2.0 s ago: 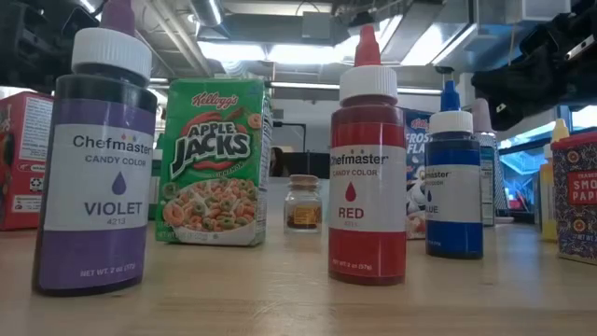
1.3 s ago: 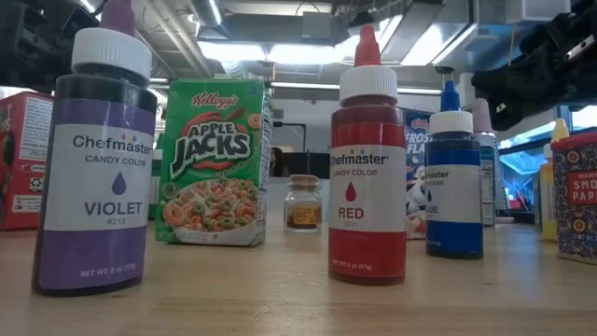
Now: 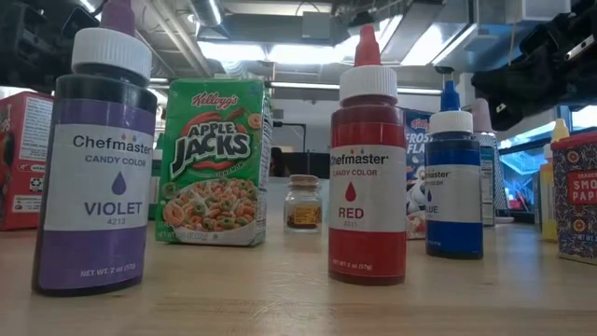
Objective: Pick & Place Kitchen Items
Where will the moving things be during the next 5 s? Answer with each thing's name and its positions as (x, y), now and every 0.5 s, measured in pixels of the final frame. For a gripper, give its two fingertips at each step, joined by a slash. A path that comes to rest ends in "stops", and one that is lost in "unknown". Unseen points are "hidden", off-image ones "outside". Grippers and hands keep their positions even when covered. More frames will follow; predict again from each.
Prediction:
robot's left gripper: (148, 79)/(147, 78) (160, 85)/(160, 84) (160, 63)/(159, 62) (157, 38)/(154, 33) (161, 28)/(153, 17) (144, 46)/(135, 42) (144, 67)/(138, 68) (148, 100)/(141, 97) (140, 131)/(131, 129) (133, 145)/(123, 144) (137, 154)/(127, 153)
robot's right gripper: (472, 79)/(471, 80) (472, 77)/(471, 77) (473, 69)/(472, 70) (476, 54)/(475, 55) (480, 30)/(468, 45) outside/(478, 20) (492, 14)/(472, 34) (489, 25)/(469, 44) (486, 39)/(466, 56) (484, 45)/(465, 62) (484, 45)/(465, 62)

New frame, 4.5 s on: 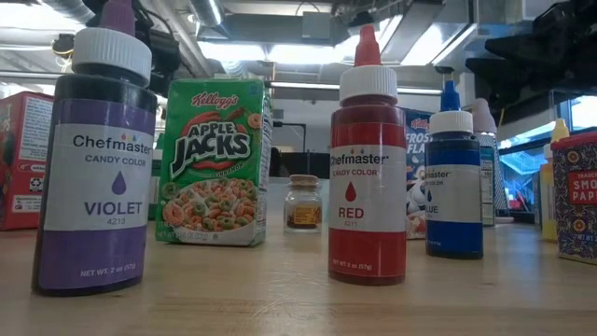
robot's left gripper: (133, 145)/(123, 144) (137, 154)/(127, 153) (134, 164)/(127, 164) (125, 168)/(125, 168) (128, 119)/(128, 119) (185, 104)/(185, 104) (206, 134)/(206, 134) (211, 147)/(211, 147) (207, 155)/(207, 155) (203, 161)/(203, 161) (206, 162)/(206, 162)
robot's right gripper: (484, 45)/(465, 62) (484, 45)/(465, 62) (484, 50)/(465, 66) (483, 53)/(465, 69) (483, 54)/(464, 70) (481, 55)/(463, 71) (481, 55)/(463, 71) (476, 66)/(461, 81) stops

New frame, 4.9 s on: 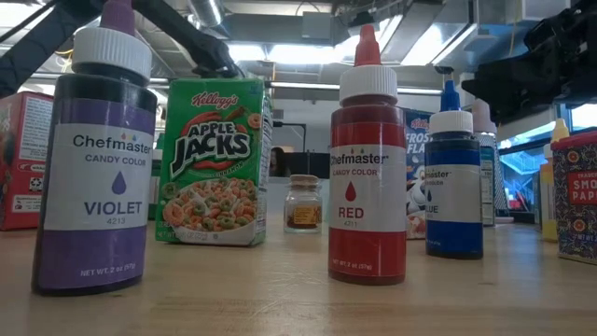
robot's left gripper: (205, 162)/(205, 162) (208, 163)/(208, 163) (199, 173)/(199, 173) (197, 173)/(197, 173) (199, 173)/(199, 173) (200, 172)/(199, 173) (203, 169)/(202, 170) (205, 139)/(204, 139) (220, 87)/(218, 87) (208, 31)/(208, 26) (190, 57)/(189, 53)
robot's right gripper: (477, 70)/(461, 84) (477, 70)/(461, 84) (477, 70)/(461, 85) (477, 70)/(461, 85) (477, 70)/(461, 85) (477, 70)/(461, 85) (477, 71)/(461, 85) (477, 68)/(461, 82) (484, 48)/(465, 64) (495, 41)/(468, 62) (506, 35)/(469, 69)

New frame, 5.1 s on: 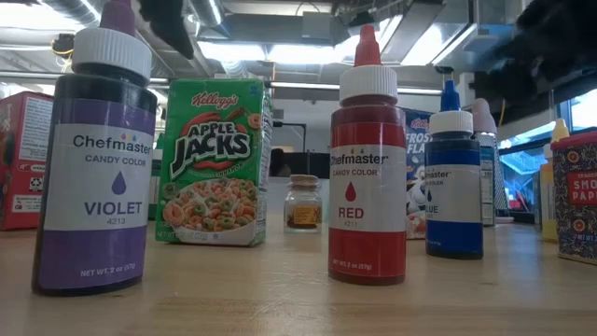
teal and white carton: (476, 179) (476, 179) (476, 179) (476, 179) (476, 179) (476, 179) (476, 179) (470, 160) (461, 136) (425, 106) (393, 117)
robot's left gripper: (192, 58)/(192, 54) (207, 57)/(209, 52) stops
robot's right gripper: (486, 64)/(468, 93) (453, 85)/(471, 106) (436, 73)/(453, 102) (443, 119)/(470, 136) (448, 143)/(478, 153) (449, 157)/(481, 163) (452, 163)/(477, 167) (458, 165)/(471, 166) (454, 133)/(463, 136) (419, 76)/(427, 80) (389, 113)/(398, 114)

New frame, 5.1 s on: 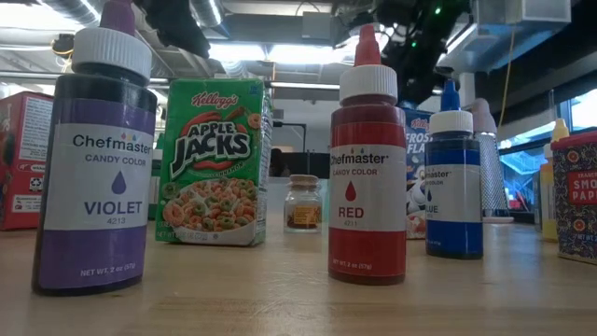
robot's right gripper: (386, 119)/(395, 121) (381, 143)/(391, 144) (385, 150)/(394, 151) (387, 154)/(397, 154) (382, 162)/(392, 163) (382, 164)/(391, 164) (379, 164)/(391, 165) (377, 163)/(392, 164) (377, 164)/(392, 165) (378, 169)/(393, 171) (375, 175)/(391, 175)

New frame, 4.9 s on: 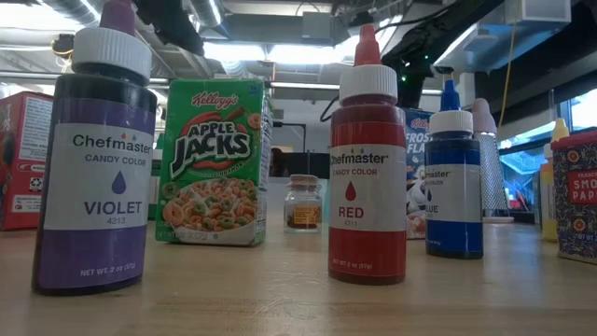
robot's left gripper: (204, 54)/(201, 47) (204, 54)/(201, 47) (204, 54)/(201, 47) (204, 55)/(202, 49) (204, 55)/(203, 48) (206, 54)/(206, 47) (212, 67)/(212, 60) (225, 61)/(227, 54) stops
robot's right gripper: (376, 175)/(391, 176) (372, 175)/(392, 176) (374, 154)/(394, 157) (377, 101)/(393, 109) (430, 64)/(434, 81) (504, 57)/(491, 80) (557, 88)/(543, 108) (568, 124)/(550, 139) (564, 148)/(545, 161) (562, 163)/(544, 173) (554, 164)/(545, 170)

